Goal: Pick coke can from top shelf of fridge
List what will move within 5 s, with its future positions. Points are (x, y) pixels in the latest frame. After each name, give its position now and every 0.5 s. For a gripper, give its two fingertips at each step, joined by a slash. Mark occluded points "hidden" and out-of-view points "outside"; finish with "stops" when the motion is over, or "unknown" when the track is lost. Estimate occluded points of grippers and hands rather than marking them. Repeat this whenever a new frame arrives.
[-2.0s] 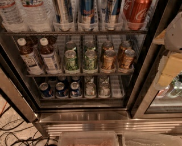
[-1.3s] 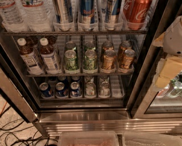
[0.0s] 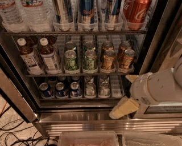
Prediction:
robot gripper: (111, 116)/(126, 76) (100, 108)/(121, 71) (94, 103)/(116, 67) (92, 101)/(117, 66) (95, 97)/(124, 66) (102, 92)/(136, 67) (108, 87)/(147, 68) (103, 84)/(143, 65) (98, 80)/(138, 63) (95, 72)/(138, 56) (96, 63)/(142, 49)

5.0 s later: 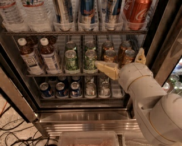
robot gripper: (96, 63)/(142, 49) (101, 57)/(149, 44) (104, 51)/(154, 40) (108, 45)/(159, 35) (113, 38)/(167, 29) (118, 35)/(161, 28) (128, 31)/(149, 27) (126, 30)/(150, 26) (123, 30)/(152, 25) (124, 21)/(151, 16) (124, 14)/(151, 9)

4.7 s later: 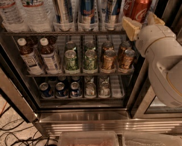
red Coca-Cola can: (139, 12) (139, 12) (138, 11) (138, 11) (138, 11) (138, 11) (138, 11) (138, 11) (139, 12) (140, 10) (142, 6)
robot gripper: (124, 18)/(150, 13) (124, 12)/(151, 7) (125, 8)/(151, 5) (125, 10)/(150, 6) (125, 10)/(149, 7) (125, 11)/(148, 7) (125, 11)/(148, 7) (125, 11)/(148, 7) (126, 10)/(149, 7) (126, 9)/(150, 6) (126, 5)/(152, 3)

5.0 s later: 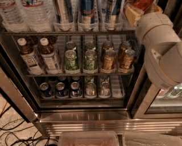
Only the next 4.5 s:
red Coca-Cola can: (142, 6) (141, 6) (140, 7) (138, 12) (137, 23) (135, 35) (131, 41) (124, 49) (115, 65) (99, 68)
robot gripper: (126, 5)/(152, 3) (125, 7)/(152, 3) (124, 9)/(151, 4) (123, 15)/(150, 8) (122, 29)/(147, 20) (121, 42)/(144, 31) (119, 49)/(140, 36) (114, 59)/(133, 42) (106, 77)/(122, 56) (89, 84)/(108, 57)

